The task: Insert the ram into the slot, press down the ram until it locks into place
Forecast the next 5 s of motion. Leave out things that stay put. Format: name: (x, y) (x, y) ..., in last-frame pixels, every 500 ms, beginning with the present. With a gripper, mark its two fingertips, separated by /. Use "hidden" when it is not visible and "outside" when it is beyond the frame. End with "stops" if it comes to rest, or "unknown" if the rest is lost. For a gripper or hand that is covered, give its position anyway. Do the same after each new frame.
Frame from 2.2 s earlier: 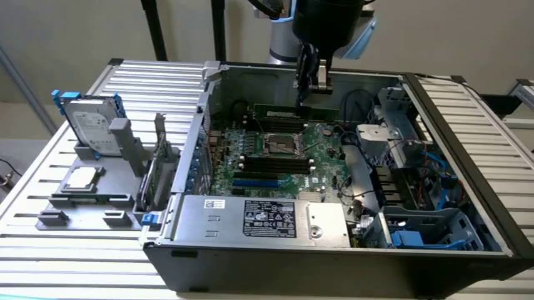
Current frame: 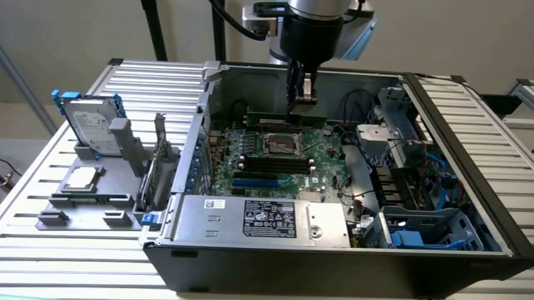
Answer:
green RAM stick: (286, 121) (285, 124) (285, 127) (284, 129) (284, 133) (284, 137) (284, 140) (283, 143) (282, 147) (282, 150) (281, 153)
black robot gripper: (290, 118)/(295, 114) (290, 121)/(294, 117) (289, 124)/(293, 120) (289, 127)/(293, 124) (289, 131)/(293, 128) (288, 135)/(292, 131) (288, 138)/(292, 135) (286, 141)/(291, 138) (286, 144)/(290, 141) (285, 147)/(289, 144) (284, 150)/(289, 147)

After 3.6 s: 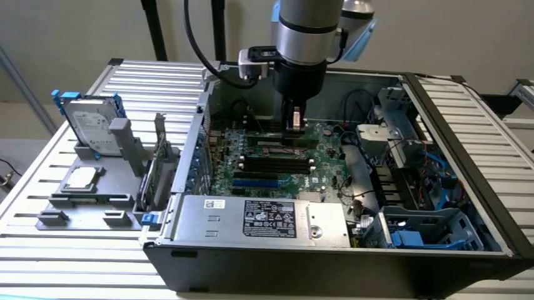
green RAM stick: (283, 144) (282, 147) (282, 150) (281, 153) (280, 155) stops
black robot gripper: (286, 142)/(290, 138) (286, 145)/(290, 141) (285, 148)/(289, 145) (284, 151)/(288, 147) (284, 152)/(288, 149) stops

